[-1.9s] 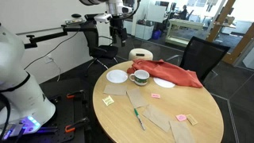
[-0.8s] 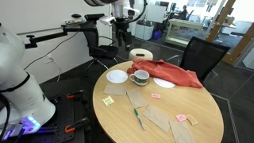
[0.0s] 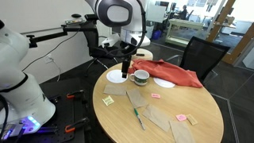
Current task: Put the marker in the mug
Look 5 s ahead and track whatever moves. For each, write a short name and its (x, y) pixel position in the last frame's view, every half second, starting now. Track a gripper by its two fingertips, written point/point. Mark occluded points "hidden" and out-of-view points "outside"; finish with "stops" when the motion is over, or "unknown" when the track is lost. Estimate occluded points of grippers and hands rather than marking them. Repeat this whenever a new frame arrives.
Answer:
gripper: (125, 77)/(127, 68) (122, 88)/(130, 79) (122, 95)/(133, 88) (122, 97)/(135, 91) (121, 107)/(135, 103) (128, 113)/(142, 110) (134, 117)/(149, 114) (135, 119)/(149, 116) (135, 122)/(148, 120) (138, 123)/(147, 122) (142, 123)/(144, 123)

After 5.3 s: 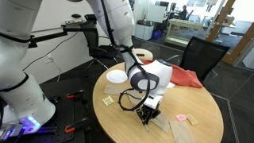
green-capped marker: (143, 121) (153, 108) (154, 84) (147, 64) (137, 54) (135, 53) (135, 49) (136, 48) (137, 49) stops
gripper: (144, 124)/(146, 123) (156, 113)/(158, 112) (162, 86)/(162, 85) (153, 63)/(153, 61) (142, 53)/(141, 52) (141, 53)/(140, 52) (142, 49)/(141, 48) (139, 39)/(137, 38) (140, 47)/(139, 46) (140, 49)/(138, 48) (141, 47)/(139, 46)

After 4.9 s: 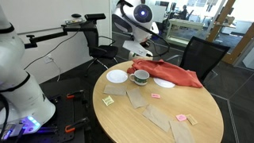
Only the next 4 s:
gripper: (140, 47)/(139, 46) (139, 51)/(137, 50) (139, 54)/(137, 54) (139, 55)/(138, 55) (142, 58)/(141, 58) (144, 61)/(142, 60) (144, 63)/(142, 63) (145, 66)/(142, 66) (148, 67)/(140, 66)

